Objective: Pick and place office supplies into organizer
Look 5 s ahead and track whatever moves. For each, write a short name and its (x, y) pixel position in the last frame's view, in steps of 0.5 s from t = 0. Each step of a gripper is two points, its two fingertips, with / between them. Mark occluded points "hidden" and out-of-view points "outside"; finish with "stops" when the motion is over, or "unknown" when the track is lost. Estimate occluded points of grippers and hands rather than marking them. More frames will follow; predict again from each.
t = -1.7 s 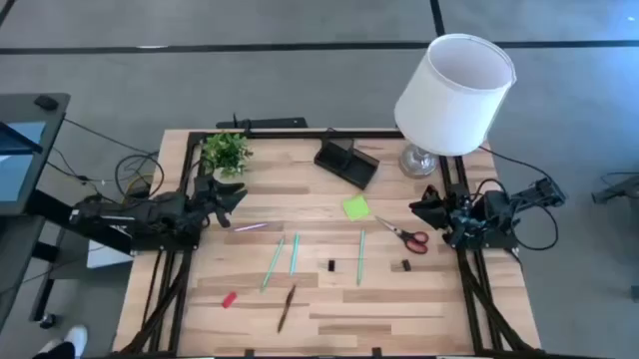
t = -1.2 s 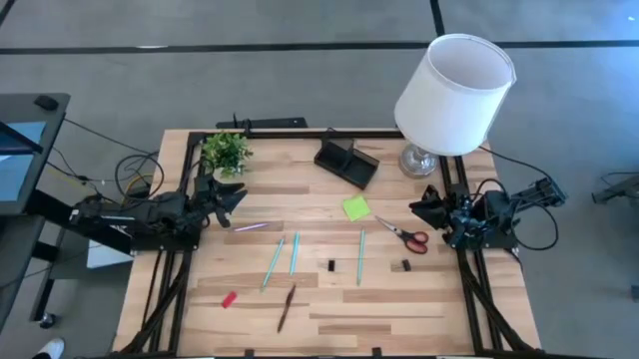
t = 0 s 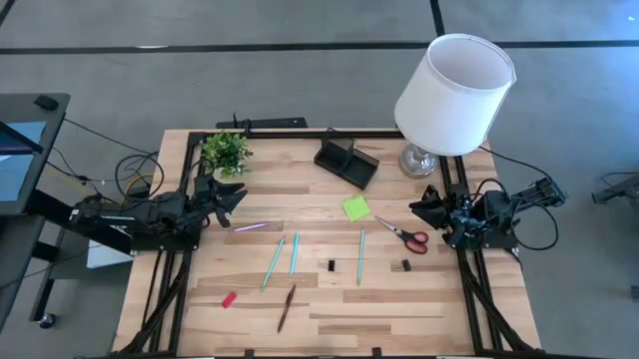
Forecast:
robot's left gripper: (246, 185)/(249, 192) (249, 194)/(251, 201) (232, 181)/(229, 188) (263, 183)/(265, 190) (273, 206)/(277, 211) (243, 205)/(244, 207) (251, 213)/(254, 219) (255, 218)/(259, 227) stops
robot's right gripper: (411, 211)/(408, 206) (411, 211)/(408, 207) (411, 211)/(408, 207) (415, 198)/(413, 194) (416, 190)/(415, 187) (406, 193)/(405, 189) (386, 202)/(386, 198) (376, 206)/(376, 203) stops

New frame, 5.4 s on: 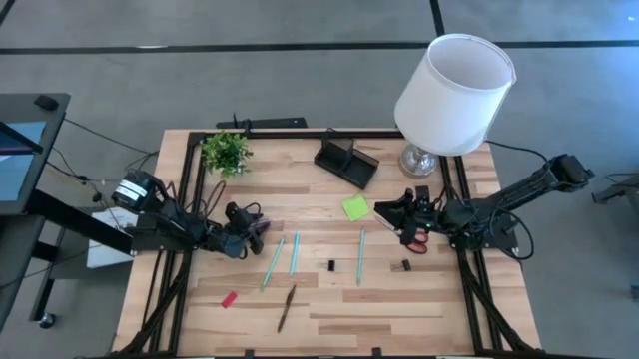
purple pen: (251, 226) (251, 225) hidden hidden hidden hidden hidden hidden hidden (367, 146) (373, 150)
robot's left gripper: (259, 217)/(265, 225) (259, 216)/(263, 220) (273, 218)/(274, 219) (300, 196)/(301, 197) (334, 121)/(335, 122) (345, 108)/(345, 108) (359, 104)/(360, 105) (364, 110)/(364, 111) (367, 117)/(367, 118) (378, 143)/(377, 145) (383, 140)/(383, 142)
robot's right gripper: (374, 208)/(374, 205) (374, 209)/(374, 205) (374, 208)/(374, 205) (374, 208)/(374, 205) (374, 208)/(374, 204) (374, 207)/(374, 203) (373, 200)/(374, 196) (373, 197)/(374, 193) (387, 170)/(389, 168) (379, 166)/(381, 163) (361, 164)/(364, 159)

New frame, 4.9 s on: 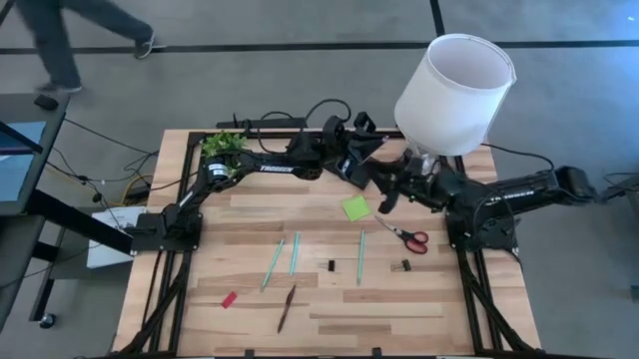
purple pen: (373, 150) (371, 151) (369, 158) (370, 159) (367, 161) (370, 171) (371, 182) (365, 178) hidden hidden hidden
robot's left gripper: (384, 140)/(383, 141) (381, 139)/(380, 140) (382, 148)/(381, 149) (384, 149)/(383, 151) (377, 147)/(375, 148) (383, 160)/(382, 161) (383, 173)/(382, 174) (372, 173)/(371, 174) (369, 133)/(368, 134) (374, 121)/(374, 122) (362, 110)/(362, 111)
robot's right gripper: (363, 166)/(365, 161) (361, 163)/(365, 157) (364, 162)/(367, 156) (366, 163)/(369, 158) (368, 179)/(370, 170) (367, 183)/(369, 169) (359, 188)/(360, 175) (361, 189)/(361, 176) (389, 165)/(391, 155) (393, 184)/(393, 173) (388, 180)/(388, 170)

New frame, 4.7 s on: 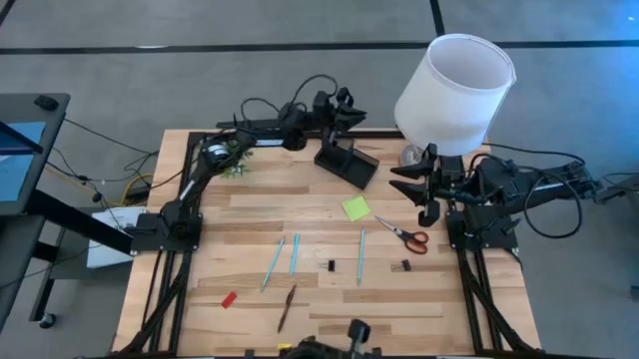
robot's left gripper: (365, 114)/(365, 115) (361, 111)/(361, 112) (366, 120)/(365, 121) (366, 102)/(366, 103) (364, 110)/(364, 110) (370, 124)/(370, 125) (361, 105)/(360, 106) (351, 105)/(349, 106) (361, 121)/(359, 122) (363, 96)/(362, 97) (366, 111)/(365, 111)
robot's right gripper: (389, 181)/(389, 171) (388, 180)/(388, 171) (388, 180)/(388, 171) (387, 180)/(388, 171) (387, 181)/(388, 172) (387, 181)/(387, 172) (387, 181)/(387, 172) (387, 181)/(387, 172) (384, 170)/(387, 162) (362, 131)/(367, 123) (366, 143)/(369, 133)

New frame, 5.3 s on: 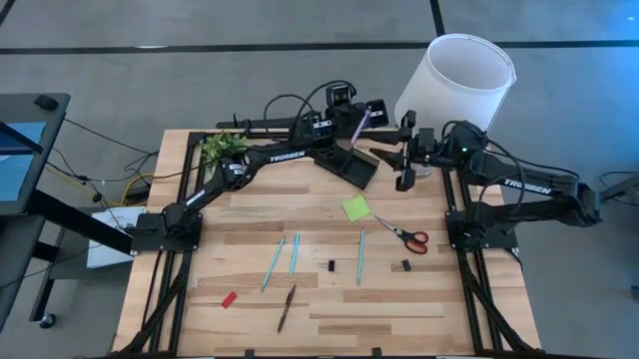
purple pen: (360, 127) (357, 134) (356, 141) (356, 144) (348, 115) (354, 115) (345, 122) (336, 125) hidden hidden hidden
robot's left gripper: (367, 114)/(366, 114) (364, 119)/(361, 119) (362, 126)/(361, 126) (363, 130)/(361, 131) (354, 105)/(352, 106) (371, 99)/(370, 99) (367, 116)/(366, 116) (365, 128)/(365, 128) (334, 132)/(334, 132) (329, 132)/(330, 133) (332, 126)/(332, 127)
robot's right gripper: (368, 149)/(369, 139) (355, 154)/(354, 144) (352, 157)/(352, 146) (358, 164)/(356, 154) (355, 169)/(354, 162) (375, 202)/(372, 196) (384, 186)/(383, 178) (402, 153)/(403, 145) (402, 147)/(404, 140) (383, 163)/(383, 157) (369, 204)/(369, 199)

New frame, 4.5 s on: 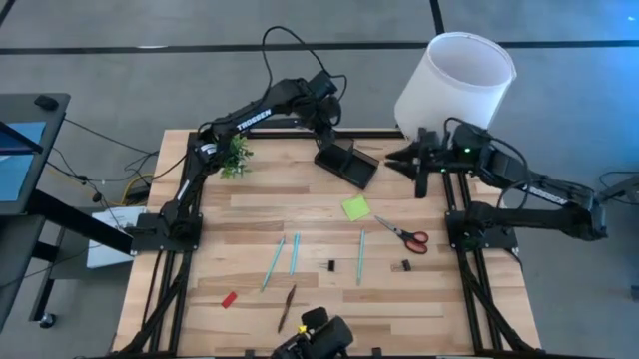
black mesh desk organizer: (346, 163) (346, 163) (346, 163) (346, 163) (346, 163) (340, 167) (333, 170) stops
robot's left gripper: (329, 132)/(330, 133) (332, 126)/(332, 127) (336, 133)/(337, 134) (333, 134)/(333, 135) (334, 142)/(334, 143) (314, 155)/(314, 156) (322, 160)/(322, 163) (327, 158)/(327, 164) (305, 151)/(306, 157) (258, 148)/(261, 155) (234, 213)/(238, 217)
robot's right gripper: (383, 163)/(383, 157) (369, 204)/(369, 199) (354, 256)/(354, 252) (330, 274)/(331, 271) (325, 267)/(327, 264) (325, 267)/(327, 264) (325, 266)/(327, 262) (325, 266)/(326, 262) (330, 272)/(332, 269) (339, 291)/(340, 287) (332, 281)/(333, 277)

